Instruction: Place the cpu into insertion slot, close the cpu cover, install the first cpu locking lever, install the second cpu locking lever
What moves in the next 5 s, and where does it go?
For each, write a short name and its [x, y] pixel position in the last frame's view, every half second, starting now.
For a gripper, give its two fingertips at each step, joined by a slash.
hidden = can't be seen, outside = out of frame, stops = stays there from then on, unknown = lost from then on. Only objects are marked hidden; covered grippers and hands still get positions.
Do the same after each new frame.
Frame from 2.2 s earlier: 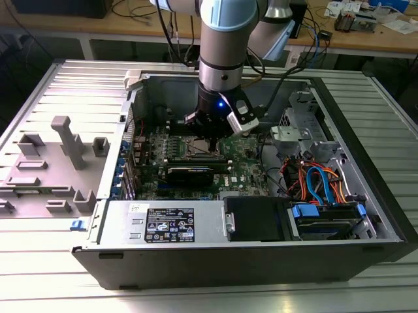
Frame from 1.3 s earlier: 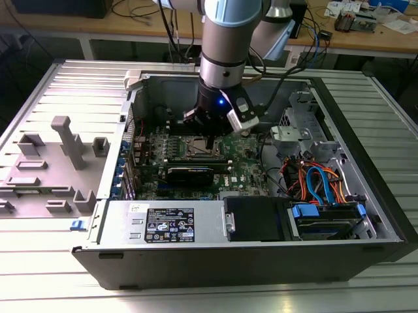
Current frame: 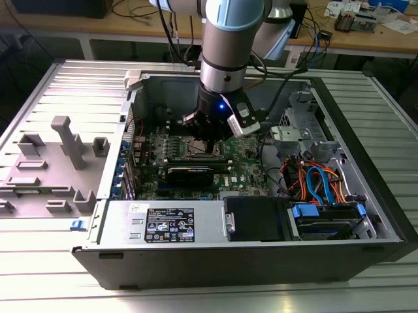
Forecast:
gripper: [209, 150]/[209, 150] [209, 150]/[209, 150] [209, 150]/[208, 150] [208, 150]/[207, 150] [206, 151]/[206, 151] [202, 151]/[202, 151] [200, 152]/[200, 152] [196, 152]/[196, 152] [192, 153]/[192, 153] [190, 154]/[190, 154] [189, 155]/[188, 155]

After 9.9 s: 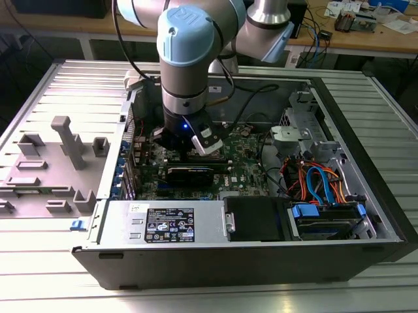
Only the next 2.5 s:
gripper: [183, 156]/[183, 156] [183, 151]/[183, 152] [183, 149]/[183, 149] [183, 147]/[183, 147] [183, 145]/[183, 145] [183, 143]/[183, 143]

